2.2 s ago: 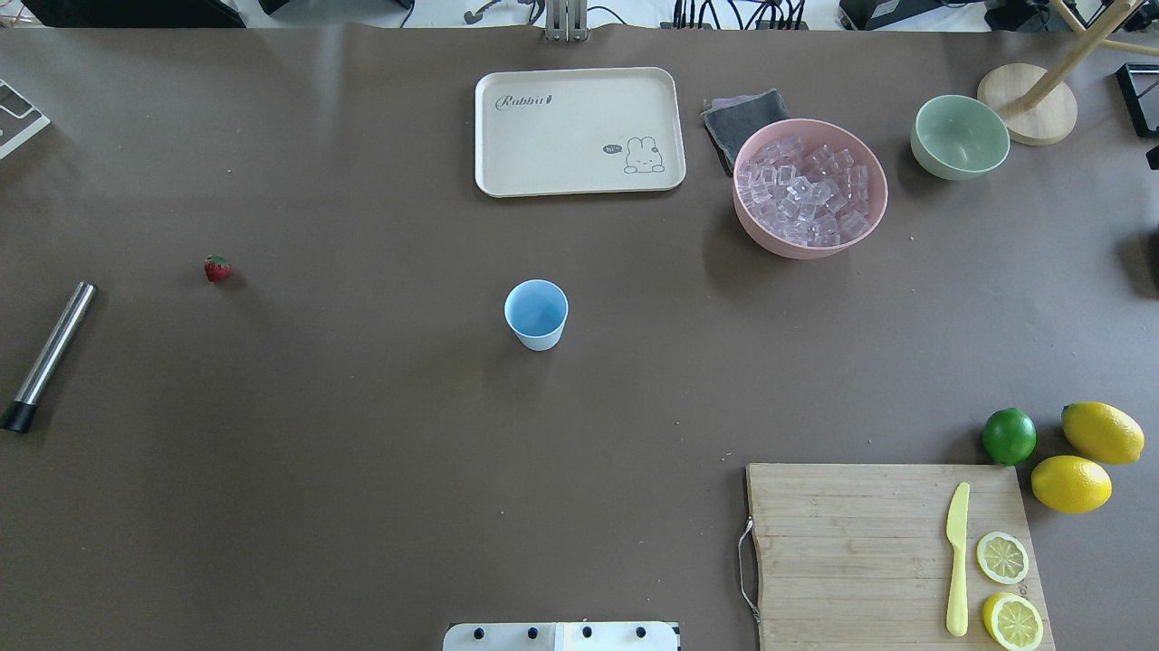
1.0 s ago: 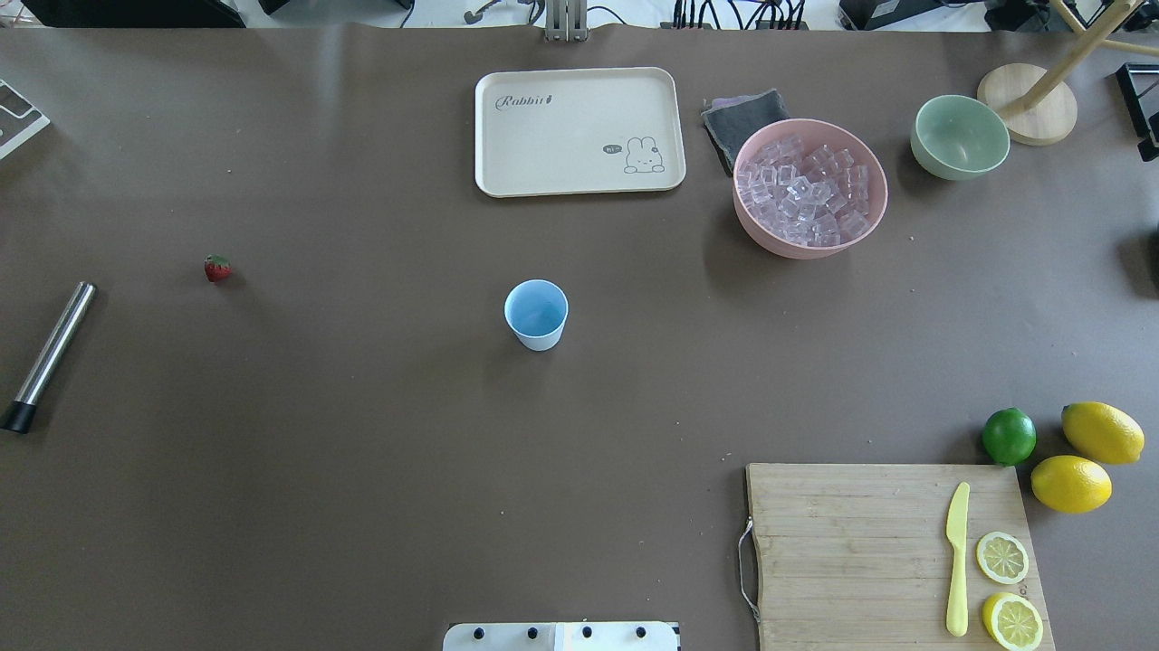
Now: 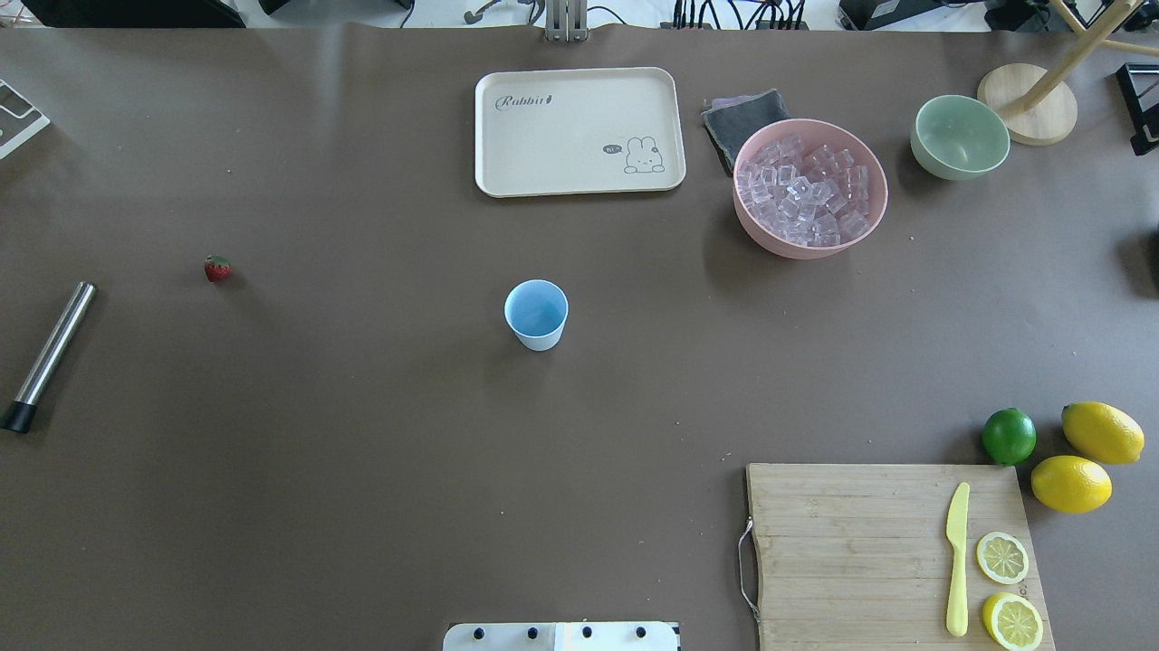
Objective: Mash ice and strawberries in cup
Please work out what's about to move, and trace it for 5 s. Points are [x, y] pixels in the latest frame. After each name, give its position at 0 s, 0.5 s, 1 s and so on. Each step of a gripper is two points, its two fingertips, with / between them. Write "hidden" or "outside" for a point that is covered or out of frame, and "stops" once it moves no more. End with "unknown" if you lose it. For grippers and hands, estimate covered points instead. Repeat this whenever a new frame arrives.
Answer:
robot's right gripper: [1139, 148]/outside [1119, 151]/outside [951, 138]/[1030, 133] [821, 171]/[898, 172] [799, 187]/[873, 193] [786, 173]/[852, 185] [780, 181]/[846, 191] [779, 193]/[845, 202] [774, 202]/[837, 210] [783, 209]/[823, 214] [785, 197]/[816, 201]

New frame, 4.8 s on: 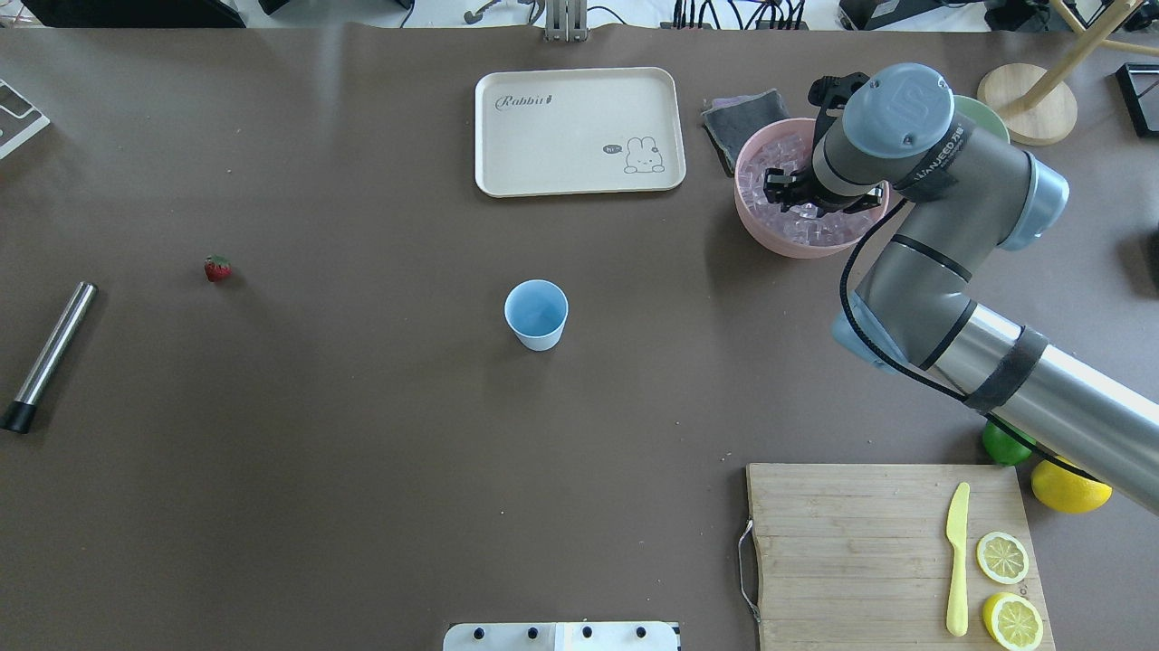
clear ice cube: [779, 192] [771, 173] [763, 155] [732, 144] [649, 159] [601, 200] [549, 247] [525, 282] [525, 304] [532, 322] [534, 327]
robot's right gripper: [786, 206]/[817, 210] [784, 190]/[815, 195] [782, 171]/[813, 176] [735, 155]/[768, 160] [642, 168]/[675, 170] [588, 212]/[621, 211] [532, 258]/[566, 253] [515, 281]/[548, 273] [520, 292]/[553, 282] [498, 295]/[562, 273] [539, 238]/[604, 220]

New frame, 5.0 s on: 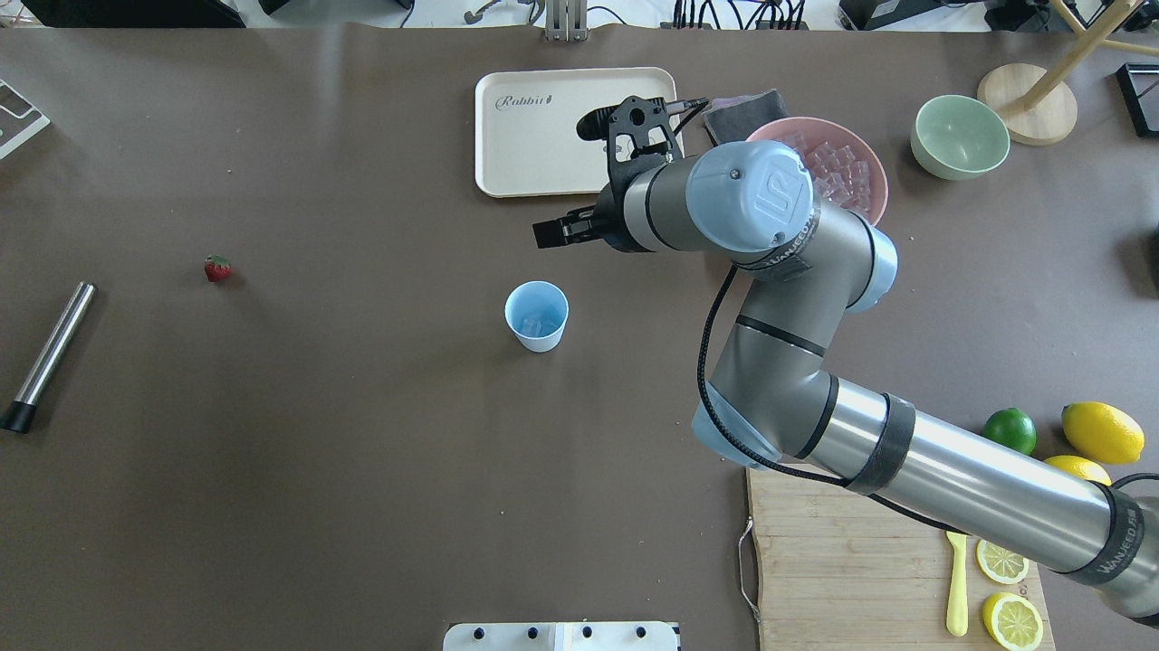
clear ice cube: hidden [790, 212] [790, 212] [790, 212] [790, 212] [790, 212] [788, 213] [791, 208] [802, 191] [794, 163] [716, 159]
robot's left gripper: outside outside outside outside outside outside outside outside outside outside outside/[7, 97]
robot's right gripper: [544, 231]/[610, 213] [630, 169]/[697, 159] [729, 160]/[796, 153] [824, 171]/[890, 166] [793, 174]/[850, 166] [784, 194]/[837, 183] [787, 203]/[835, 190] [809, 191]/[825, 187] [821, 176]/[837, 172] [814, 155]/[831, 151] [725, 146]/[741, 141]

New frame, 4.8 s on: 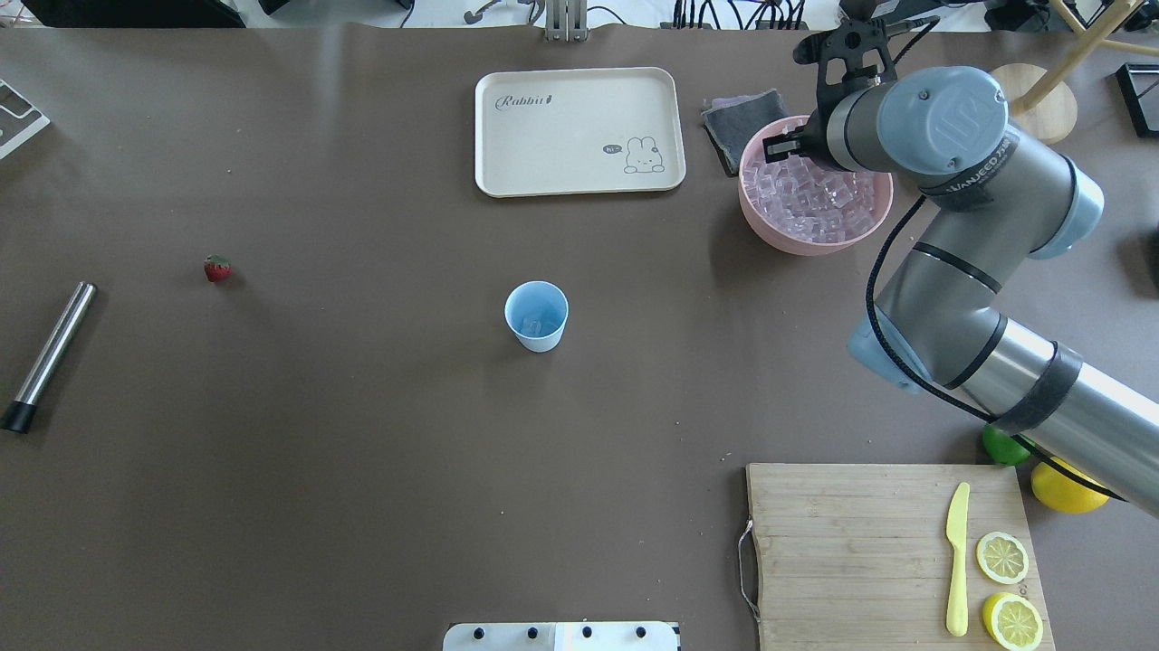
clear ice cube: [771, 150] [650, 170] [603, 215] [563, 263] [523, 310] [529, 321] [539, 327] stops
robot's left gripper: outside outside/[24, 86] outside/[38, 72] [7, 43]/[75, 62] [11, 41]/[79, 59] [9, 46]/[77, 64] [8, 45]/[77, 63] [52, 59]/[117, 79] [136, 125]/[192, 148] [139, 172]/[193, 194] [170, 222]/[223, 244]
robot's right gripper: [777, 142]/[794, 138] [663, 156]/[679, 150] [580, 212]/[597, 206] [534, 263]/[549, 256] [525, 291]/[540, 283] [509, 292]/[560, 266] [553, 221]/[616, 195] [689, 129]/[753, 113] [846, 116]/[910, 108] [934, 134]/[999, 131] [983, 155]/[1049, 146]

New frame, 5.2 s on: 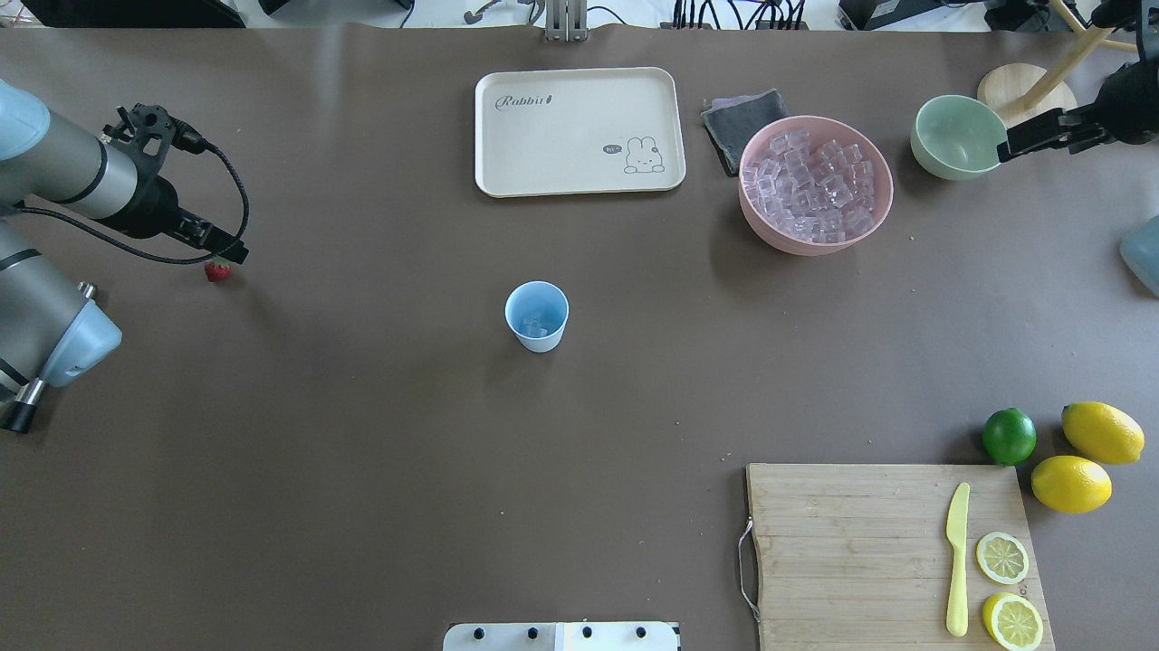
red strawberry: [217, 269] [217, 269] [217, 269] [217, 269] [217, 269] [217, 260] [237, 215] [330, 196] [424, 238] [493, 281] [513, 290]
robot's left gripper: [189, 230]/[241, 255] [199, 236]/[250, 264] [200, 235]/[247, 266] [200, 242]/[243, 269] [205, 248]/[239, 270] [218, 244]/[234, 254] [238, 196]/[254, 206] [324, 175]/[341, 181] [427, 215]/[445, 220] [494, 267]/[512, 274] [521, 293]/[539, 300]
robot's right gripper: [1001, 154]/[1067, 146] [1028, 170]/[1096, 162] [1043, 186]/[1112, 178] [1046, 188]/[1115, 180] [1044, 185]/[1113, 177] [1043, 182]/[1112, 173] [1043, 181]/[1112, 172] [1045, 182]/[1114, 173] [1049, 185]/[1120, 176] [1052, 182]/[1124, 173] [1049, 176]/[1121, 166]

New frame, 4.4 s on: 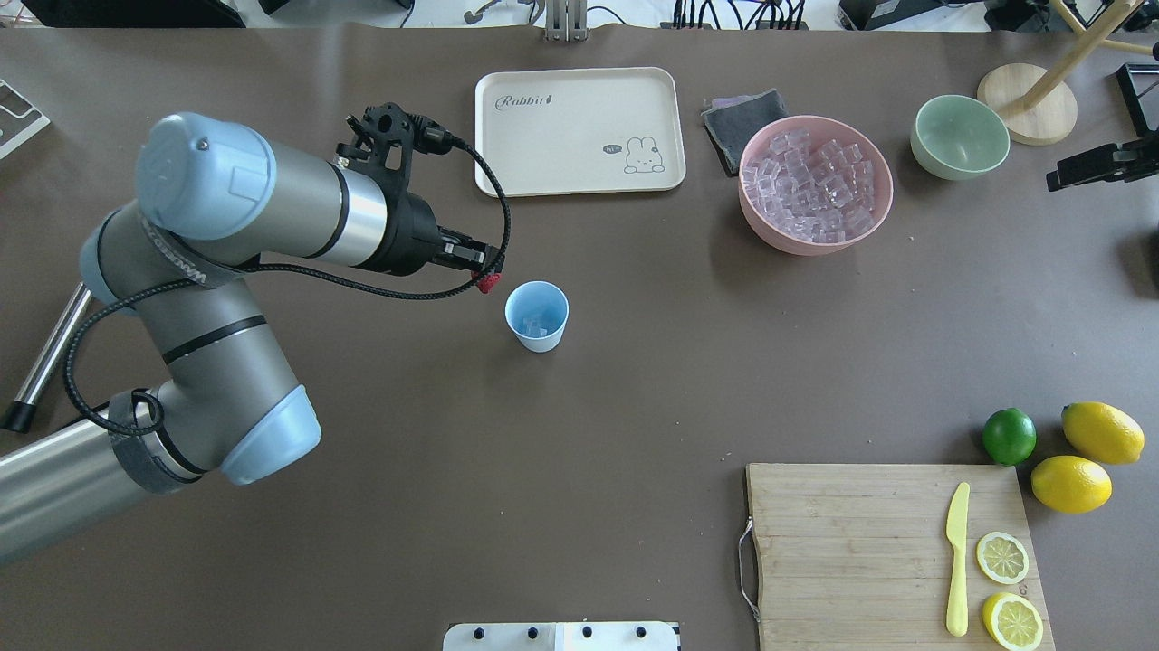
red strawberry: [487, 278] [507, 288] [527, 297] [542, 307] stops
robot's left gripper: [477, 253]/[495, 259] [519, 290]/[537, 297] [525, 289]/[543, 296] [530, 278]/[551, 285] [482, 229]/[544, 240] [309, 140]/[367, 147] [119, 145]/[181, 160] [19, 206]/[85, 220] outside/[62, 261] [39, 276]/[98, 293] [58, 290]/[103, 304]

